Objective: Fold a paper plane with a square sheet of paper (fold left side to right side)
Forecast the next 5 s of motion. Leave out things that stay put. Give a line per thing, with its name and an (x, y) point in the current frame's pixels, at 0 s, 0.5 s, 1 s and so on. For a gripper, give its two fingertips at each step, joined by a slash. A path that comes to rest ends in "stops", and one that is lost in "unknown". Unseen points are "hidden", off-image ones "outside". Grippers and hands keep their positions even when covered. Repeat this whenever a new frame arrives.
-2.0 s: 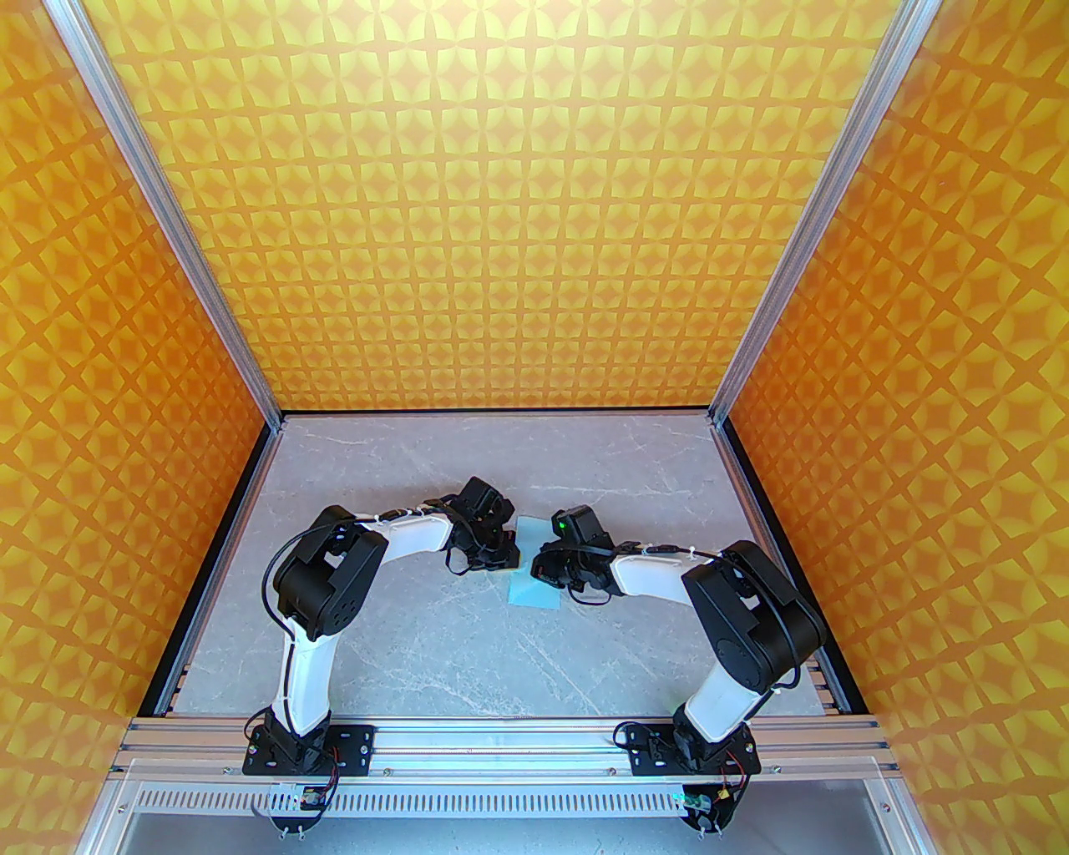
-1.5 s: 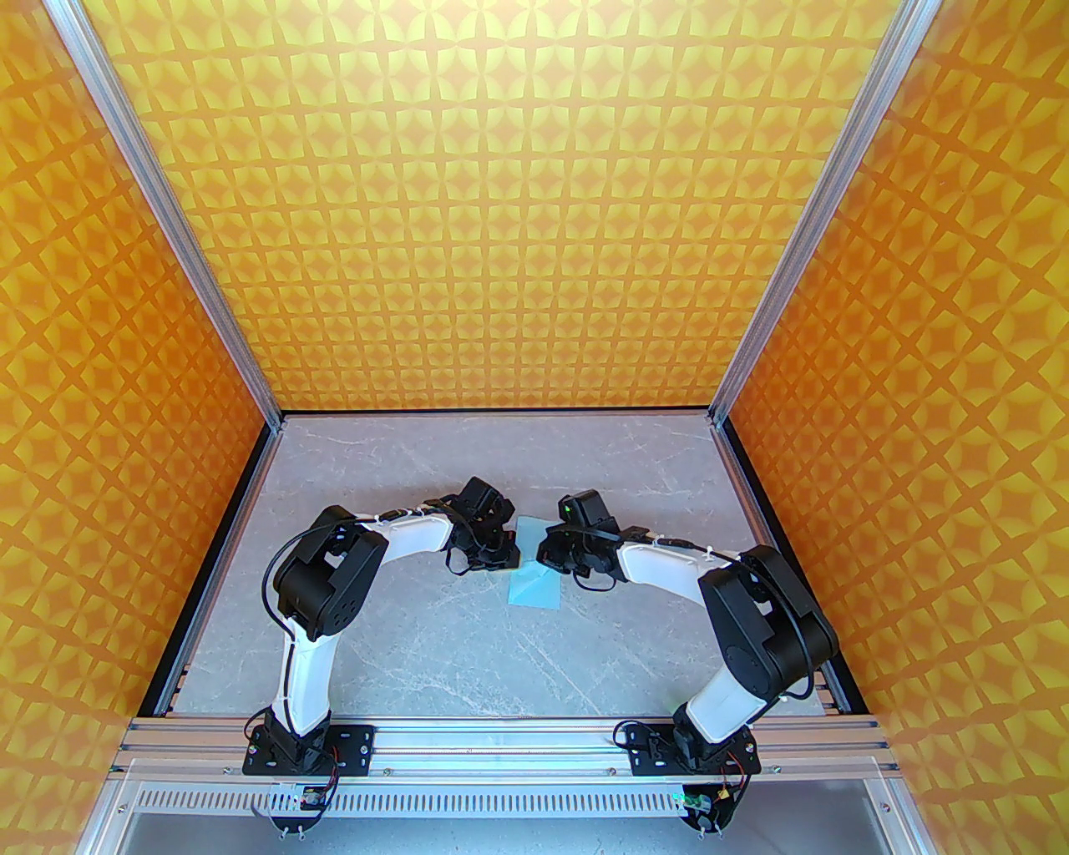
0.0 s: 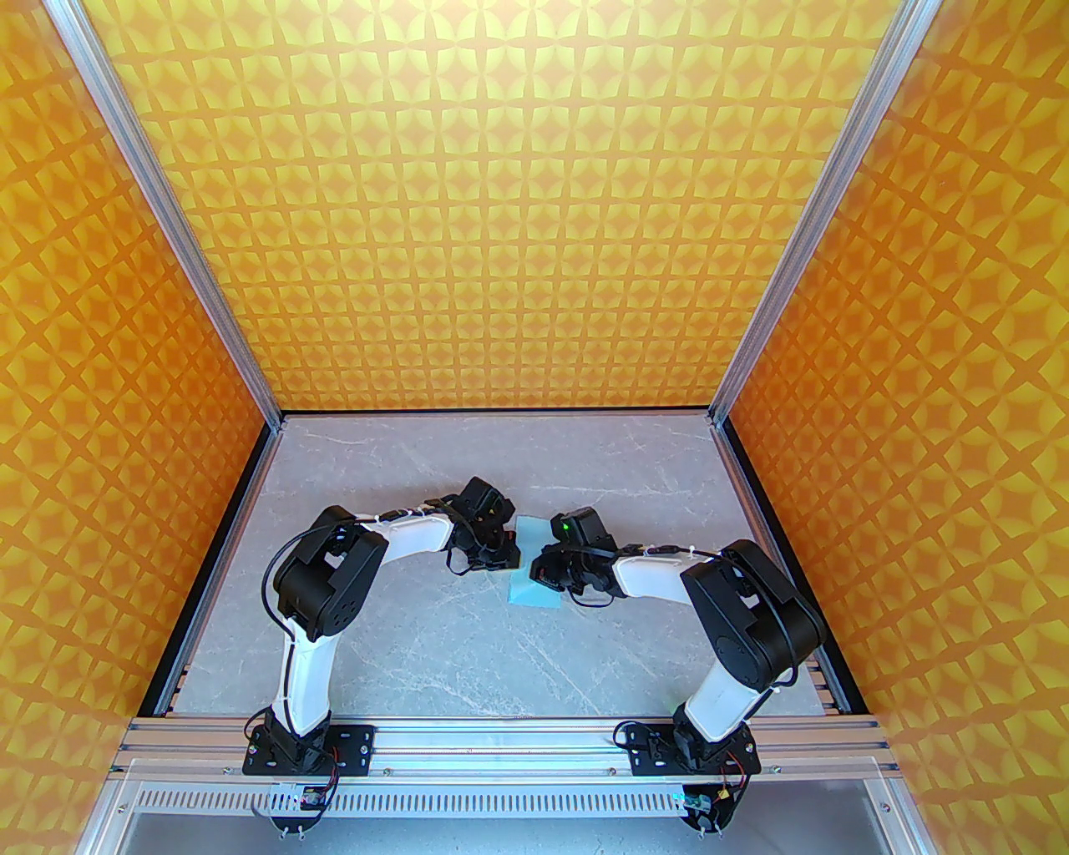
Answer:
left gripper: (518, 563)/(518, 549) (528, 571)/(528, 558) (529, 574)/(529, 561) (524, 593)/(524, 579) (523, 593)/(523, 579) (528, 590)/(528, 576) (526, 591)/(526, 578) (524, 593)/(524, 579) (521, 594)/(521, 581) (520, 596)/(520, 582) (510, 604)/(510, 590)
right gripper: (529, 576)/(531, 566) (529, 576)/(531, 566) (531, 576)/(532, 566) (531, 576)/(533, 566) (531, 576)/(533, 566) (531, 576)/(533, 566) (531, 576)/(533, 566) (556, 566)/(560, 554) (565, 553)/(568, 541) (536, 575)/(537, 565) (534, 577)/(536, 567)

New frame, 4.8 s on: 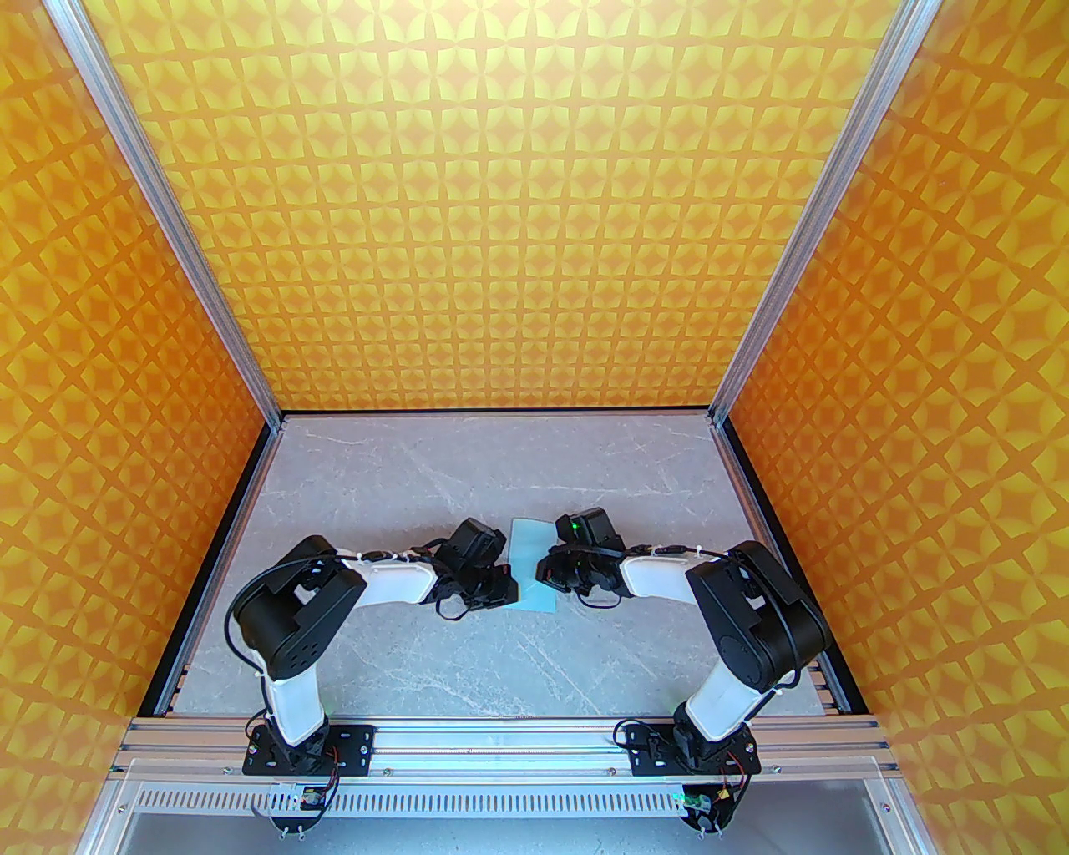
light blue paper sheet: (533, 566) (531, 564) (532, 564) (532, 564) (531, 563) (529, 560) (520, 549) (497, 523) (478, 527) (474, 544) (475, 554)
left gripper: (518, 598)/(518, 584) (499, 613)/(499, 600) (507, 588)/(507, 574) (515, 557)/(514, 545) (523, 536)/(521, 524) (523, 552)/(522, 540) (513, 559)/(513, 546) (498, 543)/(498, 528) (546, 548)/(545, 534) (583, 558)/(581, 544) (547, 560)/(543, 546)
right gripper: (534, 578)/(536, 568) (534, 576)/(536, 566) (538, 576)/(539, 565) (538, 575)/(539, 564) (534, 574)/(536, 562) (532, 572)/(533, 561) (540, 564)/(542, 553) (562, 548)/(565, 533) (593, 555)/(597, 539) (603, 565)/(608, 548) (560, 570)/(564, 555)

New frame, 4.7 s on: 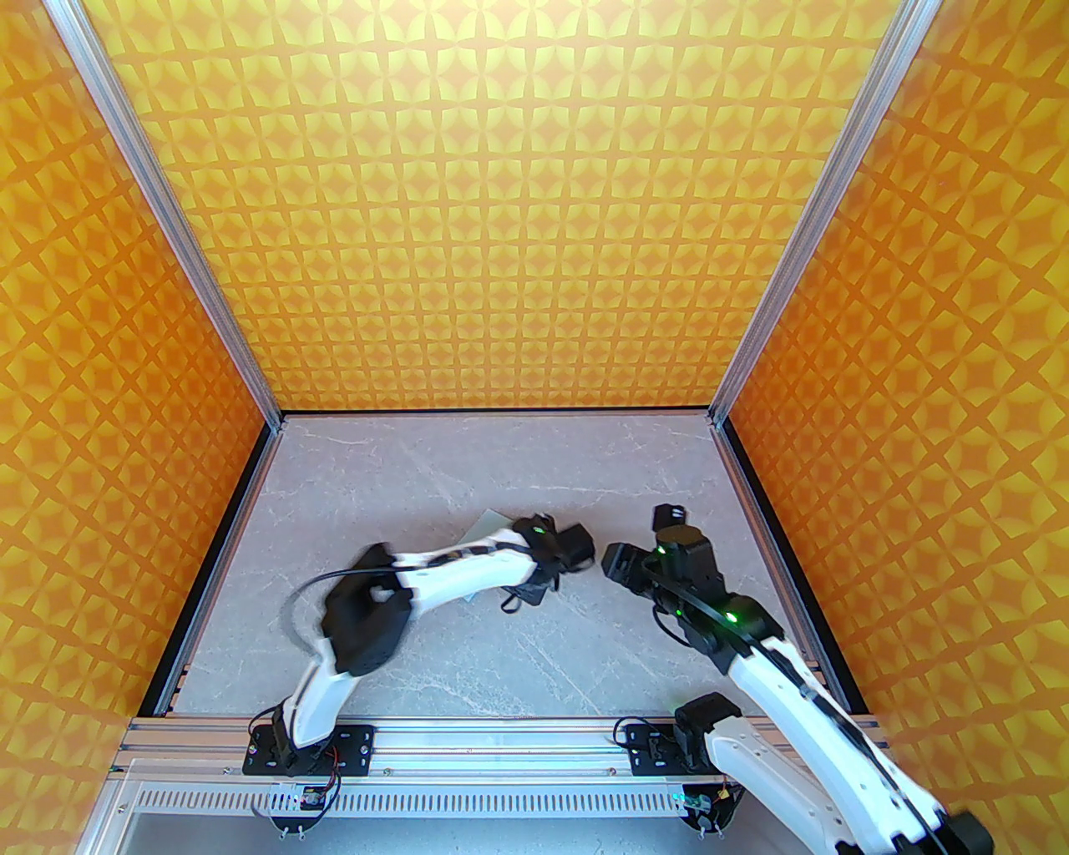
light blue paper sheet: (476, 553) (474, 554) (473, 556) (485, 557) (503, 558) stops
left gripper: (591, 561)/(588, 548) (517, 559)/(514, 545) (443, 556)/(439, 543) (449, 559)/(446, 546) (458, 568)/(454, 554) (467, 573)/(464, 560) (477, 579)/(474, 566) (486, 581)/(483, 568) (494, 581)/(492, 569) stops
right gripper: (601, 568)/(606, 551) (533, 571)/(536, 557) (464, 574)/(466, 563) (479, 582)/(480, 570) (506, 583)/(508, 571) (509, 588)/(510, 575) (512, 593)/(512, 579) (514, 593)/(514, 579) stops

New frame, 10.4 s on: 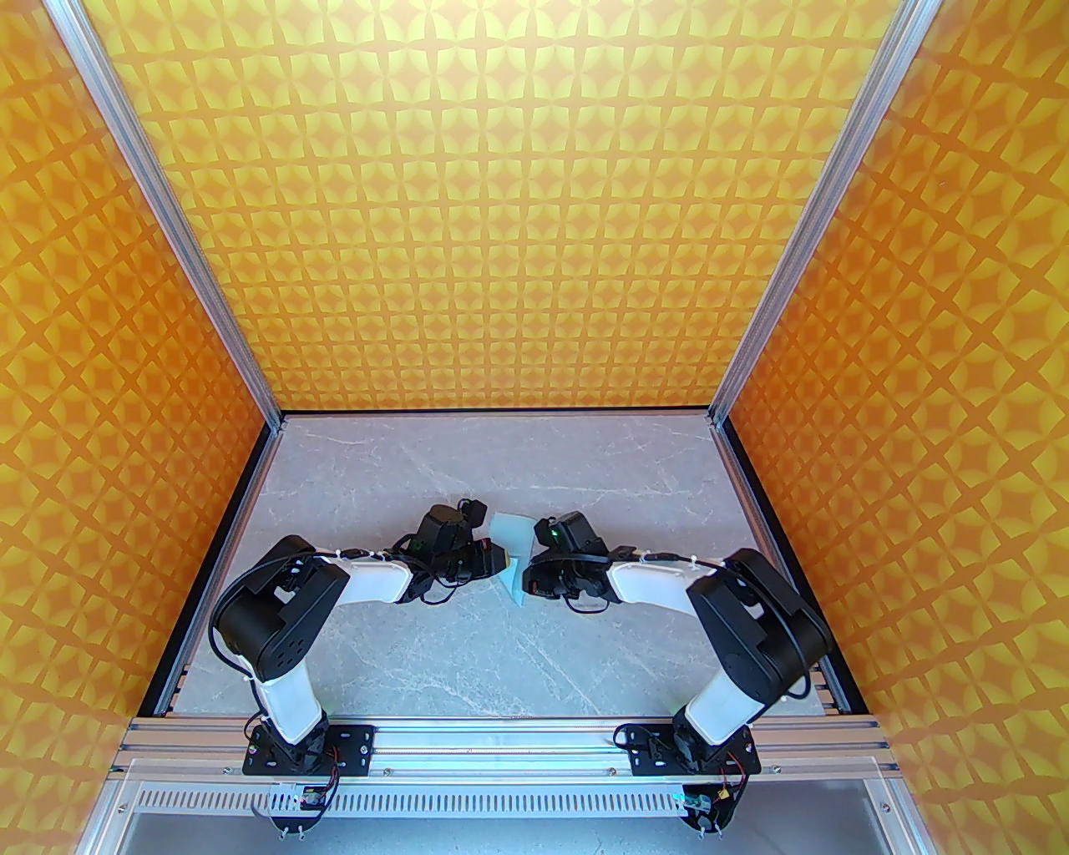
left gripper: (508, 566)/(504, 553) (508, 566)/(504, 553) (508, 566)/(504, 553) (508, 566)/(505, 553) (511, 568)/(508, 555) (517, 579)/(517, 565) (519, 582)/(519, 569) (521, 586)/(521, 573) stops
right gripper: (523, 588)/(523, 574) (520, 577)/(522, 563) (518, 568)/(521, 555) (519, 569)/(522, 556) stops

